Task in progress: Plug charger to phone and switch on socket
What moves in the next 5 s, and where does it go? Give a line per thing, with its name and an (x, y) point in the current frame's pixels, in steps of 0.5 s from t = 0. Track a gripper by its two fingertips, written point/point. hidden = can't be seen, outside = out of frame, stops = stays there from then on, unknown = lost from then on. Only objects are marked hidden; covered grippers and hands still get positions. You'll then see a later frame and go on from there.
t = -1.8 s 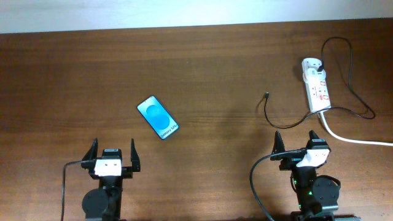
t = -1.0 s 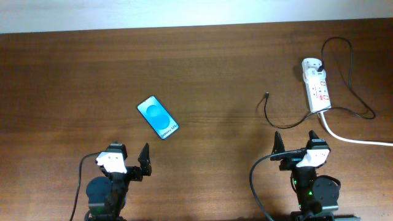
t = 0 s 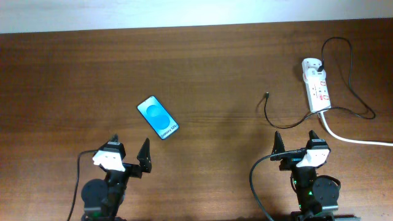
blue-screen smartphone: (158, 117) (158, 117) (158, 117) (158, 117) (158, 117) (158, 117) (158, 117) (158, 117) (158, 117) (156, 120) (165, 120)
robot's left gripper: (117, 138)/(147, 140) (98, 104)/(133, 103) (145, 77)/(175, 75) (132, 81)/(164, 75) (135, 87)/(165, 83) (142, 104)/(168, 94) (140, 111)/(164, 98) (144, 123)/(167, 110) (145, 126)/(168, 112) (148, 127)/(166, 116) (157, 127)/(175, 117)

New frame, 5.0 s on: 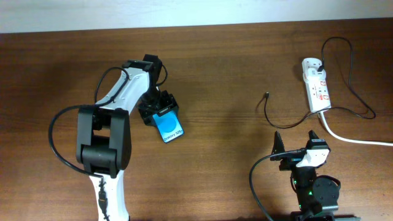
blue-screen smartphone: (165, 120) (180, 114) (194, 107) (194, 104) (193, 100) (194, 96) stops
robot's left gripper: (157, 127)/(175, 117) (184, 119)/(196, 101) (191, 115)/(199, 96) (190, 115)/(199, 96) (189, 107)/(198, 91) (191, 103)/(199, 86) (194, 101)/(200, 83) (195, 101)/(200, 83) (194, 100)/(199, 81) (187, 93)/(198, 72) (78, 93)/(109, 81)
robot's right gripper: (278, 132)/(309, 132) (278, 132)/(309, 132) (278, 132)/(309, 132) (278, 132)/(309, 132) (261, 138)/(285, 129) (264, 137)/(285, 140) (197, 115)/(229, 112) (183, 102)/(204, 99) (194, 98)/(197, 98) (197, 95)/(197, 95) (203, 98)/(203, 98)

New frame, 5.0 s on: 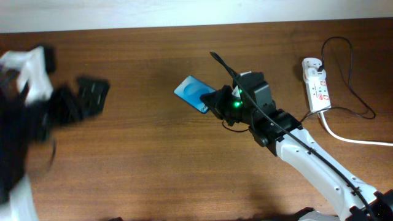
blue-screen smartphone: (196, 95) (189, 104) (179, 107) (170, 110) (174, 116) (185, 123) (185, 125) (185, 125) (185, 124) (181, 118) (184, 102)
black charger cable: (332, 107) (332, 107) (332, 107) (332, 107) (332, 107) (332, 107) (332, 107) (332, 107) (331, 107) (325, 111) (309, 121)
robot's left gripper: (78, 93)/(109, 81) (116, 144)/(125, 127) (170, 128)/(167, 109) (167, 108)/(167, 106) (171, 113)/(171, 112) (185, 121)/(185, 120) (185, 123)/(185, 122) (185, 123)/(185, 122) (185, 123)/(185, 122) (183, 119)/(182, 119) (192, 93)/(192, 92)
robot's right gripper: (203, 98)/(203, 98) (198, 105)/(198, 106) (191, 103)/(192, 103) (176, 113)/(176, 113) (196, 99)/(218, 110) (256, 118)/(282, 133) (255, 95)/(276, 102) (261, 103)/(271, 106) (266, 104)/(266, 104) (255, 107)/(255, 107) (261, 141)/(261, 141)

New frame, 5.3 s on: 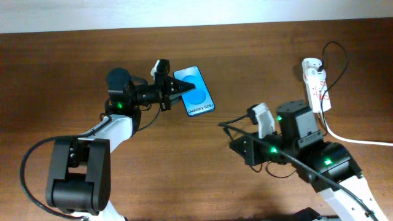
blue-screen smartphone: (194, 91) (194, 92) (194, 93) (194, 92) (193, 93) (193, 96) (183, 89) (187, 87) stops
black charger cable: (298, 128) (284, 126) (281, 126) (280, 126) (280, 126) (277, 123) (281, 127) (278, 125) stops
robot's left gripper: (195, 88)/(195, 87) (195, 89)/(195, 88) (195, 89)/(195, 88) (195, 89)/(195, 89) (194, 89)/(194, 88) (193, 88)/(193, 88) (184, 84)/(184, 84) (188, 83)/(188, 83) stops
robot's right gripper: (232, 144)/(232, 144) (206, 131)/(207, 131) (207, 135)/(208, 135) (207, 137)/(207, 137) (206, 135)/(206, 135) (198, 125)/(199, 125) (209, 139)/(209, 138) (202, 133)/(202, 133) stops

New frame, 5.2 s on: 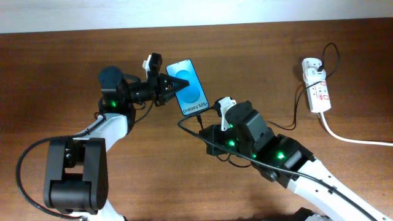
blue-screen smartphone: (187, 87) (187, 87) (187, 85) (191, 86) (197, 88) (251, 99) (207, 106) (207, 114) (207, 117) stops
black charger cable: (277, 125) (276, 124) (275, 123) (275, 123) (276, 125) (293, 120) (278, 124) stops
robot's left gripper: (188, 84)/(188, 84) (188, 84)/(188, 83) (190, 84)/(190, 84) (190, 78)/(190, 77) (199, 85)/(199, 85) (250, 93)/(251, 93) (209, 104)/(209, 104) (204, 118)/(210, 117) (201, 119)/(212, 119) (194, 114)/(215, 116) (116, 112)/(153, 117)
robot's right gripper: (201, 133)/(202, 133) (200, 128)/(201, 128) (198, 121)/(199, 121) (195, 115)/(198, 115) (198, 123)/(214, 118) (306, 129)/(342, 130) (320, 133)/(355, 138) (281, 114)/(319, 121) (271, 112)/(306, 124) (269, 115)/(304, 127) (288, 111)/(317, 133)

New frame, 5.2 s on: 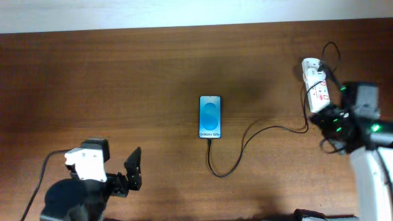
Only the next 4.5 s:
robot's left gripper: (101, 147)/(139, 148) (96, 164)/(134, 163) (80, 187)/(118, 180) (80, 187)/(118, 180) (80, 187)/(118, 180) (68, 201)/(107, 189) (65, 197)/(104, 185) (93, 139)/(125, 134) (100, 143)/(130, 139) (100, 143)/(130, 138)
robot's right gripper: (319, 117)/(336, 137) (330, 101)/(330, 101) (326, 84)/(326, 84) (323, 81)/(323, 81) (320, 84)/(320, 84) outside outside outside outside outside

